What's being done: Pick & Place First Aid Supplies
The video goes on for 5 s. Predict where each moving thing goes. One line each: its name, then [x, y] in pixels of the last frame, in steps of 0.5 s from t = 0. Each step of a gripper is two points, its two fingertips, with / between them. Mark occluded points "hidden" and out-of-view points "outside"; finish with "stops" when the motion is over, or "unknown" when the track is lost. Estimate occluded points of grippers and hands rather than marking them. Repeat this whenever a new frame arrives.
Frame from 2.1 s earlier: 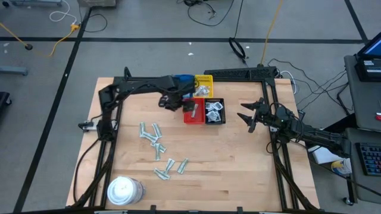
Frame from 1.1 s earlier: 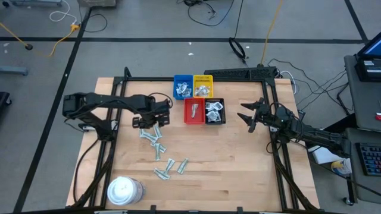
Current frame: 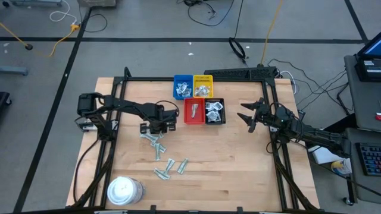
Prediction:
silver ointment packet: [158, 131] [157, 129] [157, 127] [162, 122] [178, 113] [187, 107] [190, 109] stops
robot's left gripper: [159, 133]/[162, 133] [161, 133]/[161, 133] [157, 129]/[157, 129] [160, 124]/[160, 124] [177, 114]/[177, 114] [187, 108]/[187, 108] [190, 113]/[190, 113] [191, 112]/[193, 113] [187, 110]/[197, 111] [186, 107]/[197, 108] [180, 112]/[190, 113]

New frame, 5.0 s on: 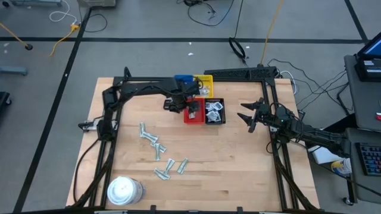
silver ointment packet: [142, 130] [142, 130] [142, 130] [142, 130] [142, 130] [142, 130] [143, 128] [145, 124] [153, 119] [170, 112] [187, 105]
robot's left gripper: [180, 112]/[190, 113] [163, 118]/[174, 117] [145, 125]/[156, 123] [136, 129]/[146, 127] [137, 131]/[148, 130] [140, 131]/[148, 130] [142, 130]/[143, 130] [143, 124]/[143, 124] [152, 121]/[152, 121] [176, 112]/[176, 112] [187, 106]/[187, 106]

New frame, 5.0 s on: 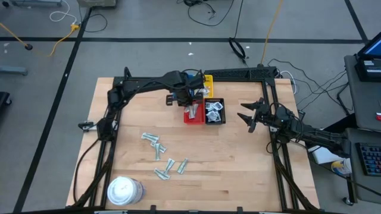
robot's left gripper: [187, 106]/[187, 106] [191, 110]/[191, 110] [189, 109]/[194, 109] [188, 110]/[197, 109] [189, 108]/[198, 109] [191, 115]/[200, 118] [190, 131]/[199, 134] [184, 151]/[193, 156] [176, 158]/[185, 164] [179, 162]/[187, 167] [181, 164]/[188, 169]

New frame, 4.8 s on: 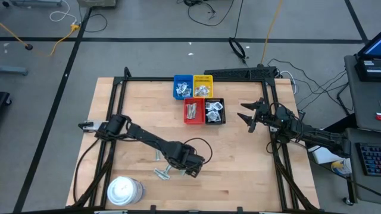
silver ointment packet: [185, 168] [185, 167] hidden hidden hidden [180, 111] [183, 106] [189, 106] [192, 110] stops
robot's left gripper: [181, 165]/[189, 170] [184, 166]/[186, 167] [185, 163]/[185, 163] [181, 153]/[181, 153] [182, 139]/[182, 139] [181, 114]/[181, 114] [184, 110]/[184, 110] [189, 108]/[189, 108] [193, 112]/[193, 112] [191, 111]/[197, 113] [190, 106]/[198, 108]

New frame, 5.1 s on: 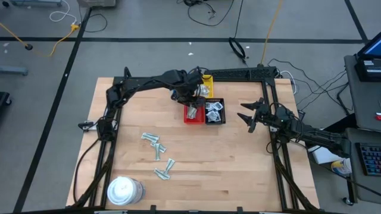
robot's left gripper: [190, 105]/[197, 108] [188, 119]/[194, 122] [174, 138]/[181, 143] [169, 153]/[175, 158] [166, 162]/[172, 167] [167, 164]/[172, 169] [169, 166]/[171, 168] [170, 165]/[170, 166] [174, 157]/[174, 157] [179, 139]/[179, 139] [179, 116]/[179, 116]

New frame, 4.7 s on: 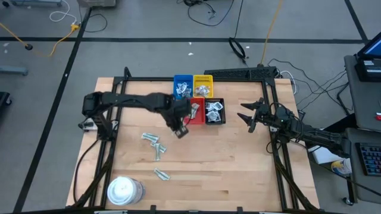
silver ointment packet: hidden hidden [189, 102] [193, 108] [194, 111] stops
robot's left gripper: [180, 129]/[180, 129] [178, 109]/[178, 109] [191, 102]/[191, 102] [193, 110]/[193, 110] [192, 109]/[195, 110] [187, 108]/[196, 109] [175, 104]/[185, 106] [177, 116]/[187, 119] [176, 141]/[186, 145] [167, 160]/[177, 165] [155, 168]/[166, 171]

